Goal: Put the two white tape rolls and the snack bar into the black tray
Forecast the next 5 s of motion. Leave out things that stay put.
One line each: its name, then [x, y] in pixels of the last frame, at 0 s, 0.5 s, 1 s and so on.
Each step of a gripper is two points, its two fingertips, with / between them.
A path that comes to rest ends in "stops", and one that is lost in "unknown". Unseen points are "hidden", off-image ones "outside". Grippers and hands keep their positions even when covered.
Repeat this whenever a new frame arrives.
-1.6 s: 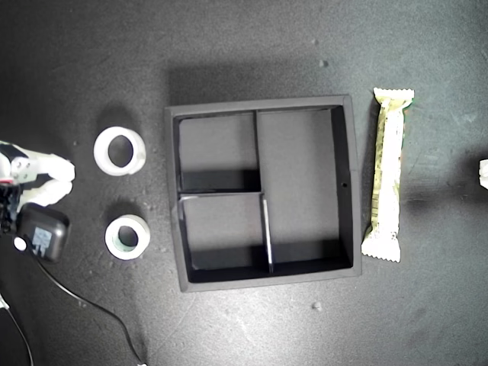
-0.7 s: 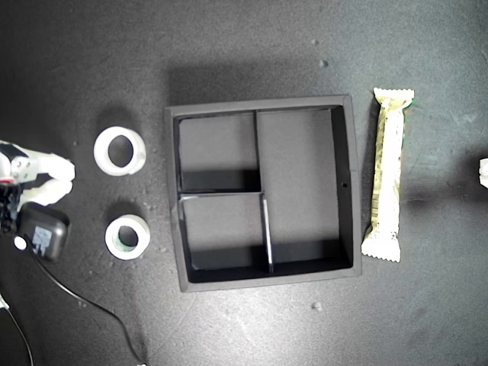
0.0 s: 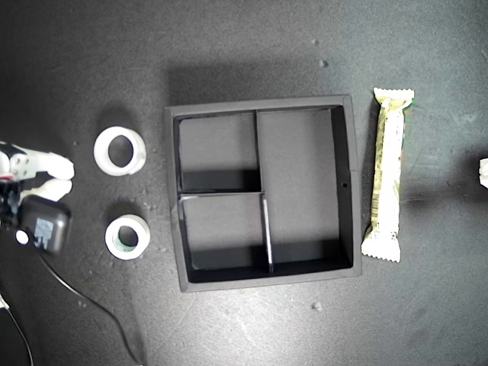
white tape roll with wide core: [120, 151] [120, 151] [120, 151] [120, 151] [120, 151] [120, 151] [120, 151] [120, 151] [118, 151] [112, 153] [132, 151]
robot's left gripper: [59, 181]/[59, 180] [86, 184]/[86, 184] [128, 154]/[128, 153] [118, 151]/[118, 151] [126, 148]/[126, 148] [114, 148]/[118, 132] [110, 185]/[121, 169] [97, 187]/[109, 170] [102, 177]/[114, 160] [104, 165]/[110, 155] [100, 153]/[101, 151]
robot's right gripper: [480, 179]/[480, 178] [470, 142]/[470, 141] [462, 98]/[462, 98] [461, 101]/[461, 101] [461, 101]/[461, 101] outside outside [449, 196]/[419, 181] [422, 214]/[386, 208] [411, 202]/[379, 198] [396, 178]/[378, 174]

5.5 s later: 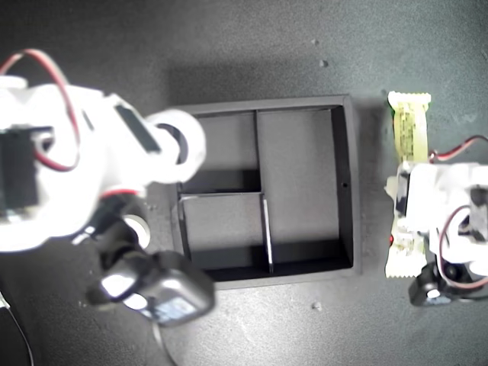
white tape roll with wide core: [171, 146] [219, 146] [213, 151] stops
smaller white tape roll: [127, 237] [127, 237] [127, 237] [127, 237] [127, 237] [127, 237] [127, 237] [118, 236] [142, 227] [235, 239] [232, 238]
yellow-green snack bar: [409, 185] [353, 223] [333, 234] [317, 220] [301, 202] stops
robot's left gripper: [160, 163]/[162, 161] [208, 160]/[210, 159] [192, 174]/[208, 156] [82, 238]/[96, 217] [115, 282]/[125, 267] [119, 268]/[128, 253] [119, 264]/[128, 249] [118, 244]/[119, 241] [133, 236]/[135, 233] [221, 256]/[223, 254] [214, 257]/[218, 253]
robot's right gripper: [406, 191]/[401, 190] [334, 233]/[329, 233] [329, 250]/[321, 250] [373, 204]/[333, 198] [420, 87]/[400, 65] outside outside outside outside [480, 157]/[480, 157] [448, 182]/[448, 182]

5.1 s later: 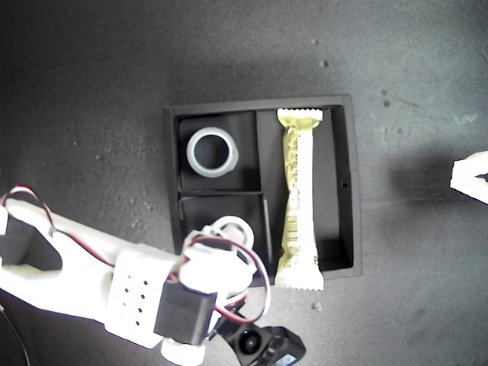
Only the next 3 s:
smaller white tape roll: [231, 238] [216, 243] [221, 246] stops
robot's left gripper: [211, 258]/[219, 248] [196, 263]/[213, 244] [98, 217]/[100, 214] [59, 166]/[60, 166] [68, 176]/[68, 176] [60, 181]/[60, 180] [59, 181]/[59, 181]
robot's right gripper: [447, 181]/[447, 181] [456, 183]/[456, 182] [474, 190]/[473, 175] [481, 189]/[481, 188] stops

